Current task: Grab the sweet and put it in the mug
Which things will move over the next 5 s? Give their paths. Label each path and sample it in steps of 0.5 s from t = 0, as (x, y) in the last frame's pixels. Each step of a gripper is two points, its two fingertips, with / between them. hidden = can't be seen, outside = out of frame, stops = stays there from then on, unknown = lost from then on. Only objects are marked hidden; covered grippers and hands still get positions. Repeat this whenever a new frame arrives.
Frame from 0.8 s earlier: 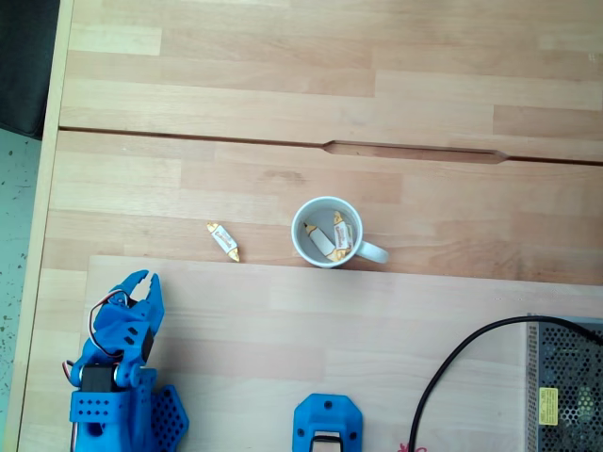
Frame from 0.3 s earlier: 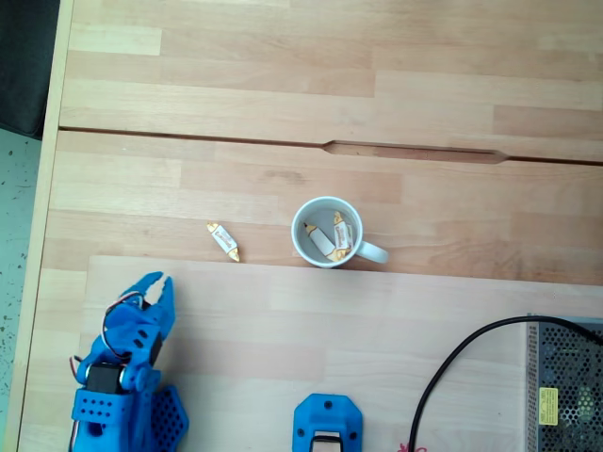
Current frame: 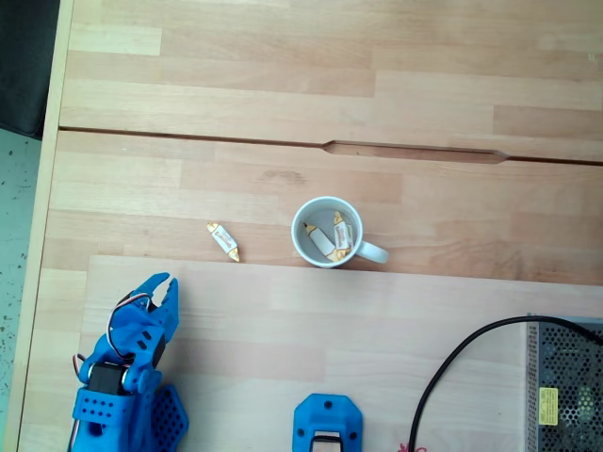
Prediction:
gripper: (174, 275)/(171, 273) (172, 271)/(169, 269) (176, 251)/(173, 249) (209, 272)/(206, 272) (218, 251)/(215, 250) (221, 247)/(214, 246) (225, 242)/(208, 241) (228, 240)/(212, 240) (231, 231)/(215, 231) (231, 236)/(211, 236) (234, 236)/(212, 237)

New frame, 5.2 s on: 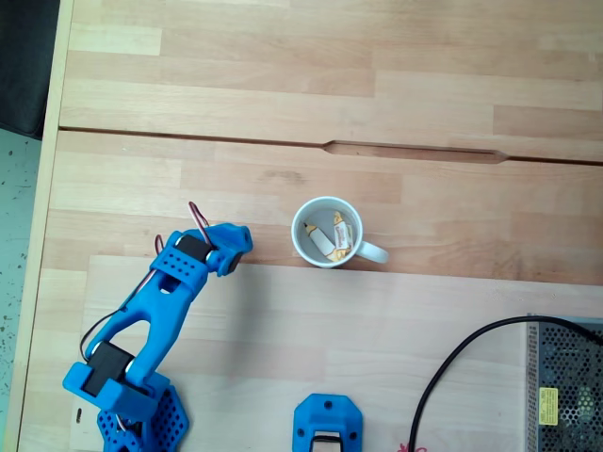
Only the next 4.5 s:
white and gold wrapped sweet: hidden (230, 232) (225, 180) (264, 206) (307, 243) (315, 237) (322, 233) stops
gripper: (244, 239)/(223, 238) (240, 236)/(232, 235) (236, 169)/(228, 165) (298, 237)/(291, 230) (315, 243)/(309, 236) (321, 237)/(309, 223) (251, 236)/(248, 233) (168, 273)/(164, 272) (164, 286)/(160, 285) (164, 286)/(160, 285)

